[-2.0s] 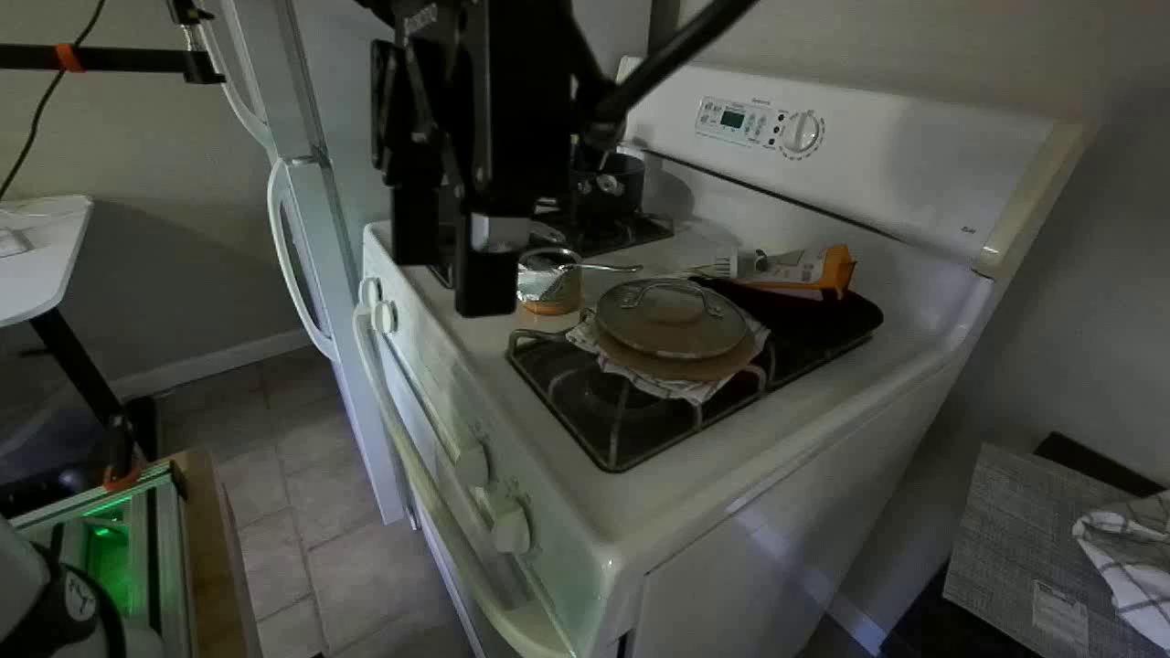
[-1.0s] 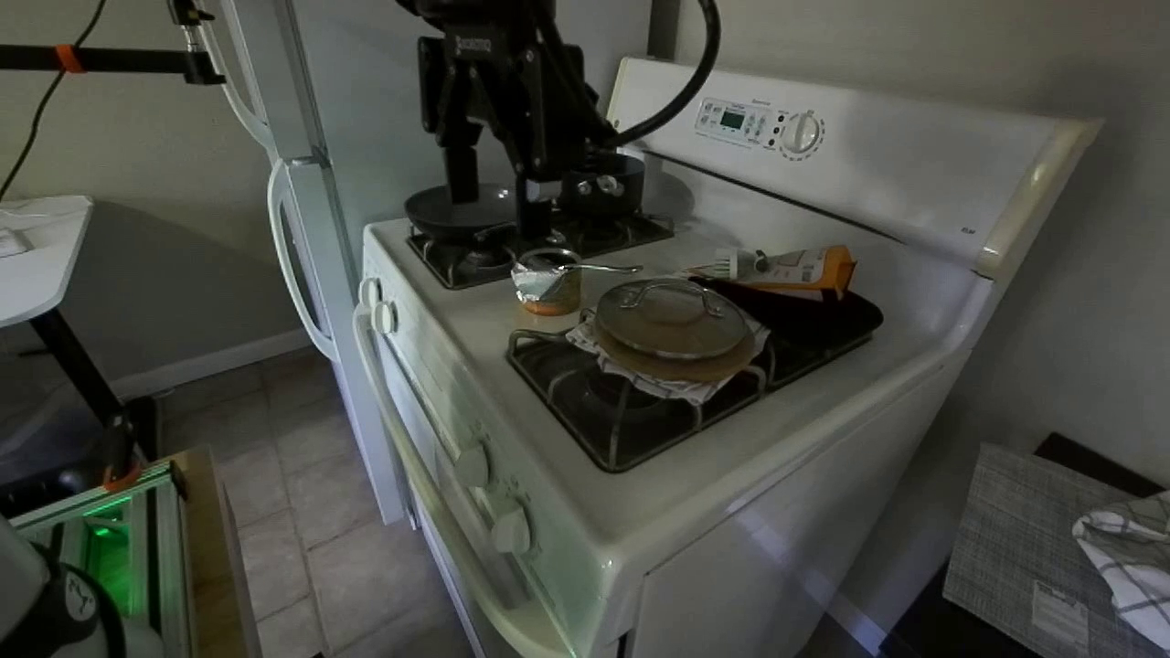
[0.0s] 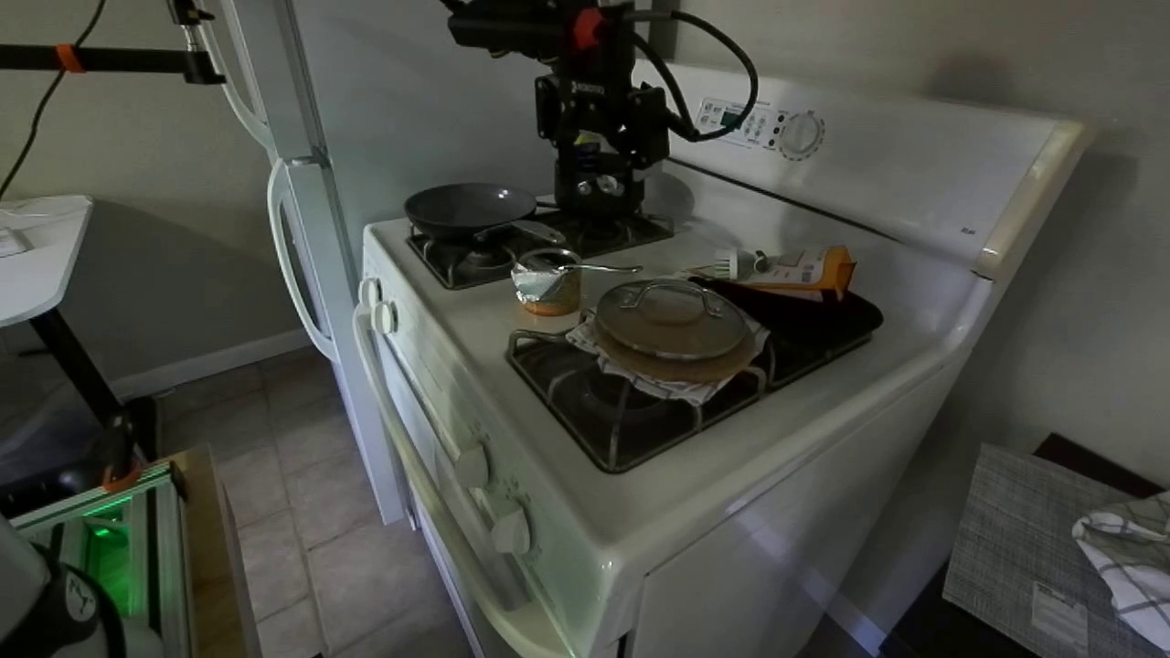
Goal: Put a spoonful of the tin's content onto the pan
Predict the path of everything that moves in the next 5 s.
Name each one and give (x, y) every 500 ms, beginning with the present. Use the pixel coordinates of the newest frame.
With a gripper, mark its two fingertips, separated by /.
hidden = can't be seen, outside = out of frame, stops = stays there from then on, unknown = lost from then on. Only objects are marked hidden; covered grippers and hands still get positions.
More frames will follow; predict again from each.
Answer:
metal spoon: (589, 271) (589, 271) (589, 271) (589, 271) (589, 269) (589, 267) (589, 264) (597, 262) (612, 260) stops
open tin with foil: (548, 281) (548, 281) (548, 281) (548, 281) (552, 280) (559, 276) (567, 272) (584, 267) stops
gripper: (635, 202)/(575, 184) (621, 217)/(572, 193) (624, 243)/(577, 221) (619, 265)/(569, 247) (628, 267)/(575, 257) (626, 264)/(572, 257) (641, 253)/(588, 254) (669, 249)/(619, 255) (671, 243)/(621, 250) (662, 237)/(609, 243) (669, 194)/(614, 197)

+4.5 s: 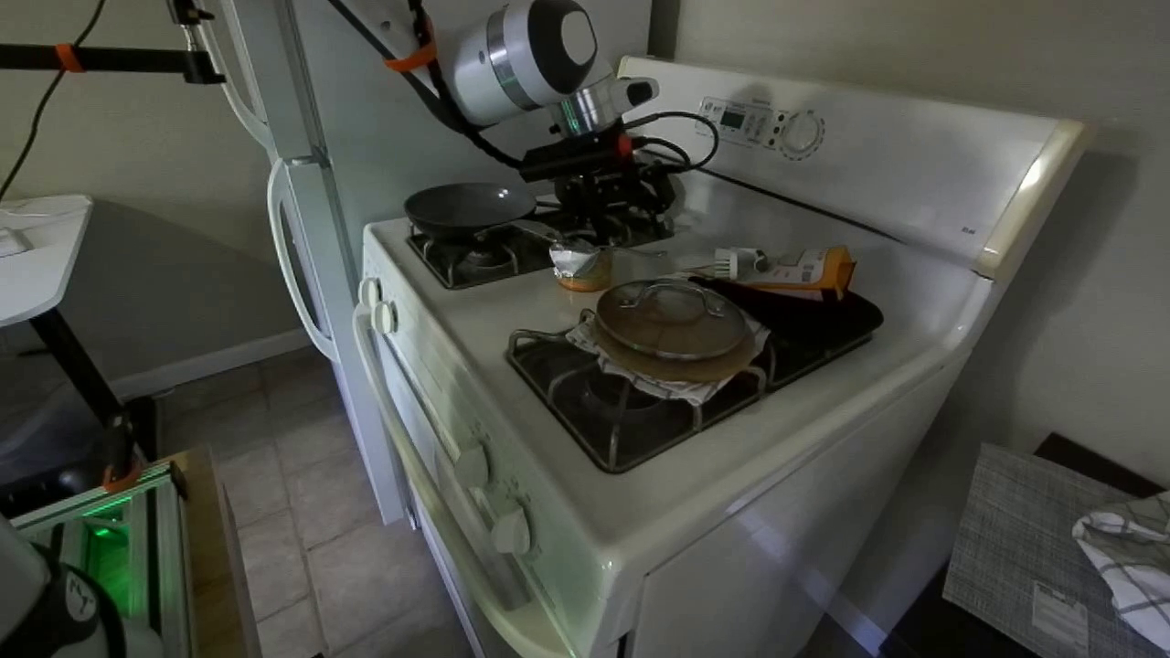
gripper: (661, 235)/(608, 242) (670, 192)/(614, 194) (677, 199)/(623, 177) (692, 215)/(641, 175) (679, 237)/(630, 185) (700, 241)/(654, 185) (684, 245)/(646, 191) (681, 268)/(649, 220) (673, 269)/(652, 238) (663, 276)/(641, 244) (654, 267)/(643, 251)

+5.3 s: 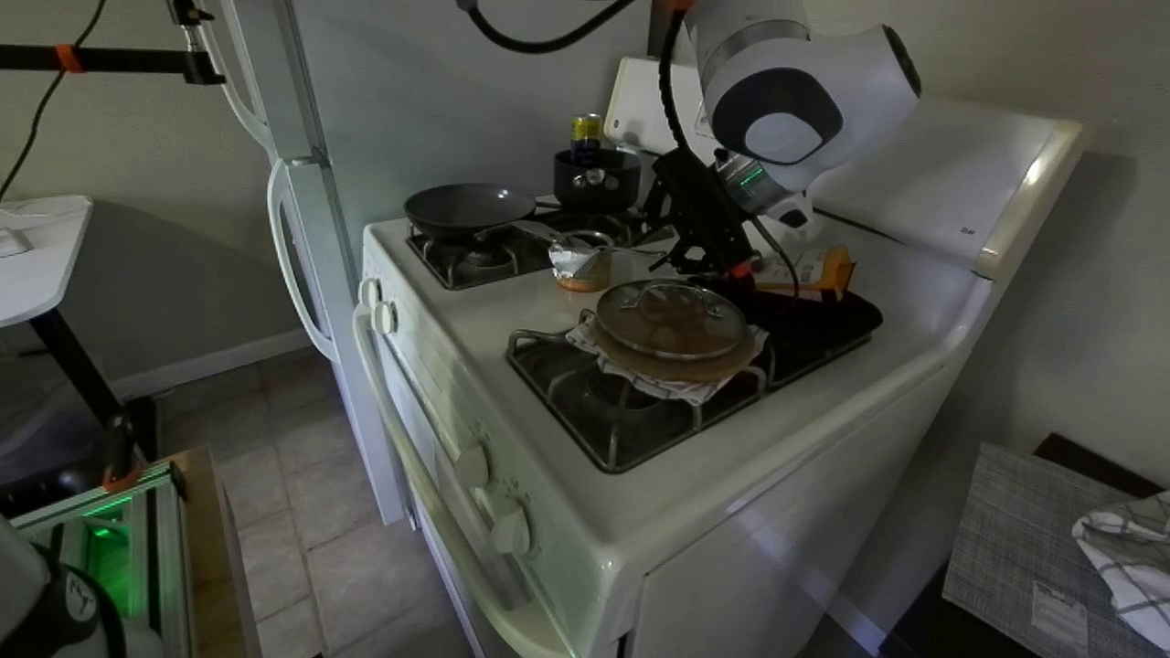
gripper: (652, 270)/(638, 248) (645, 267)/(635, 250) (641, 253)/(636, 245) (642, 244)/(637, 236) (669, 230)/(663, 223) (680, 232)/(671, 223) (692, 247)/(660, 212) (686, 266)/(649, 219) (668, 257)/(647, 228) (661, 254)/(647, 233) (653, 242)/(650, 237)

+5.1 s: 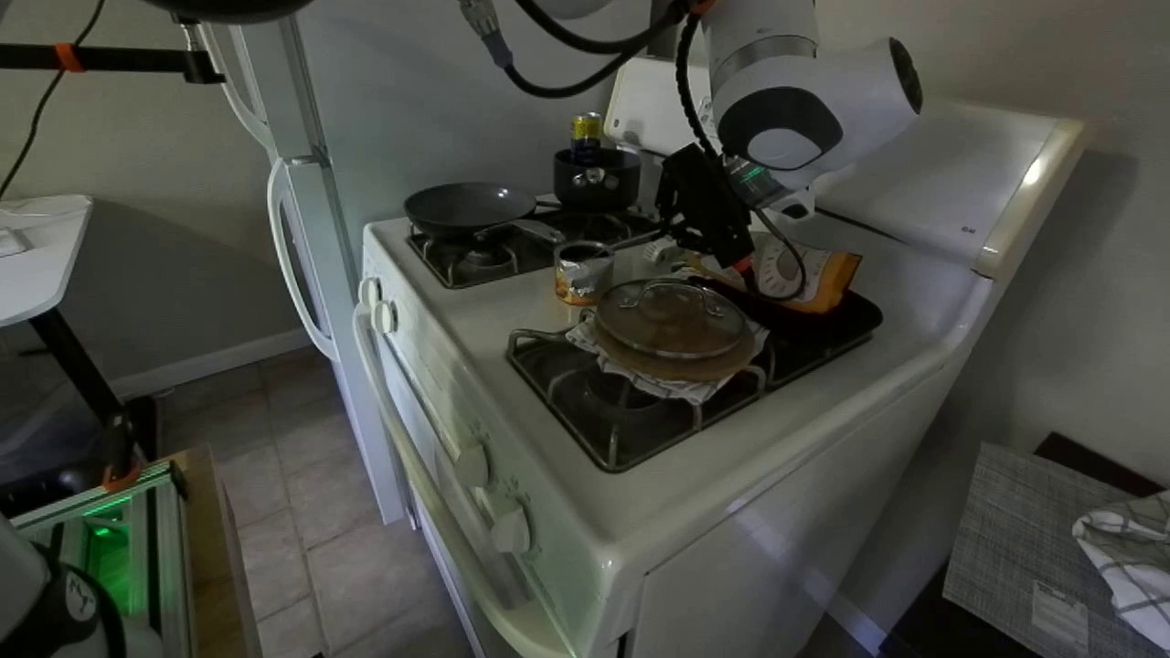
metal spoon: (622, 243) (625, 236) (664, 230) (658, 210) (660, 177) (657, 188) (653, 198) (653, 207) (662, 210) (671, 214) (677, 221)
open tin with foil: (583, 272) (583, 272) (627, 263) (630, 263) (612, 261) (612, 261) (612, 261) (615, 261) (630, 261) (644, 260) (652, 260)
gripper: (653, 241)/(651, 237) (663, 228)/(660, 224) (702, 209)/(699, 206) (686, 184)/(682, 181) (694, 137)/(689, 135) (698, 129)/(694, 127) (687, 140)/(682, 138) (675, 166)/(671, 165) (689, 163)/(684, 162) (685, 176)/(680, 175) (693, 188)/(689, 187)

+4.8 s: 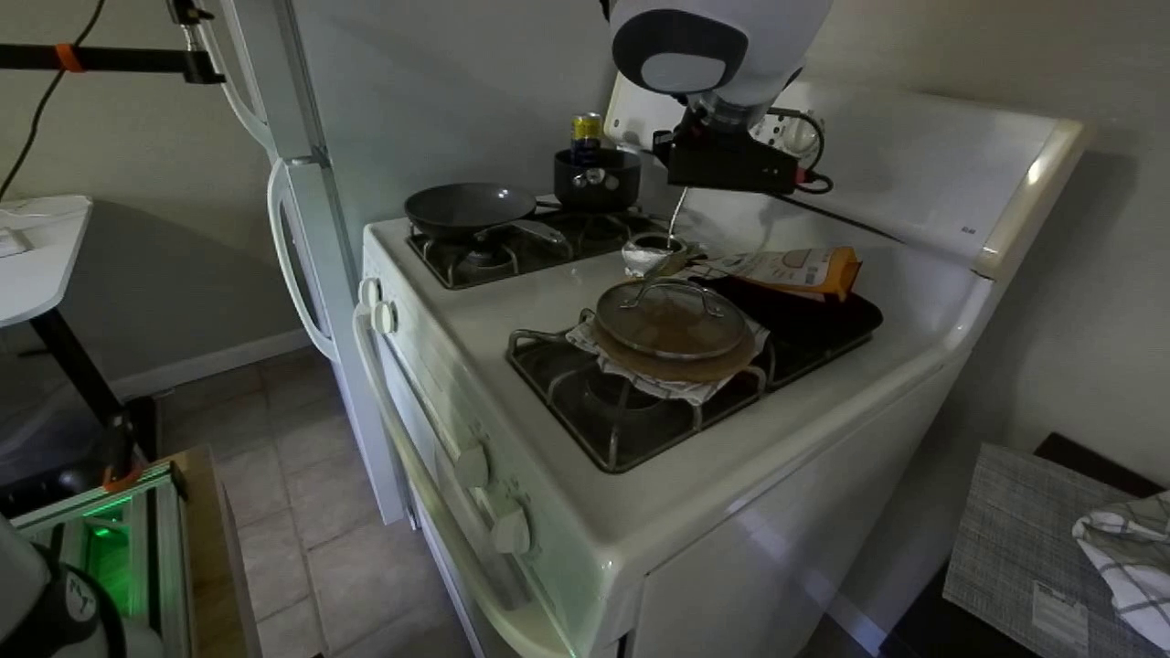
metal spoon: (676, 216) (678, 228) (680, 240) (677, 240) (675, 233) (675, 227) (673, 225) (675, 222) (673, 202) (668, 174) (659, 137)
spoonful of reddish food: hidden hidden hidden hidden hidden hidden hidden (642, 238) (638, 218) (632, 188) (622, 151)
gripper: (687, 185)/(682, 184) (705, 197)/(701, 195) (717, 216)/(713, 213) (719, 223)/(716, 219) (724, 213)/(721, 209) (722, 212)/(719, 208) (716, 214)/(713, 210) (719, 214)/(717, 210) (727, 204)/(724, 200) (730, 173)/(728, 169) (708, 123)/(706, 118)

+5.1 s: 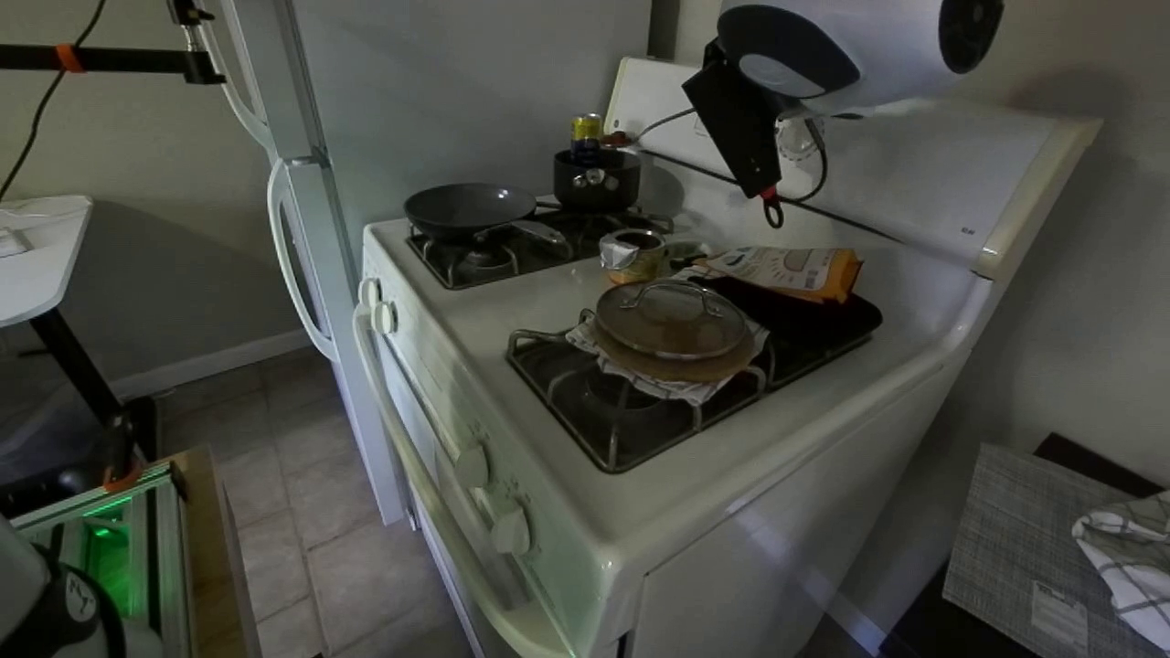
metal spoon: (654, 124) (608, 104) (558, 100) (535, 104) (532, 112) (528, 137) (521, 169) (520, 161) (533, 139) (569, 128) (637, 129)
spoonful of reddish food: (618, 139) (571, 117) (523, 114) (499, 118) (499, 126) (498, 152) (497, 189) (486, 212) stops
gripper: (703, 111)/(701, 106) (663, 85)/(660, 80) (597, 84)/(595, 79) (576, 90)/(574, 85) (578, 94)/(575, 90) (571, 118)/(568, 114) (558, 145)/(555, 142) (546, 135)/(542, 133) (548, 89)/(544, 87) (619, 95)/(615, 92) (701, 81)/(698, 76)

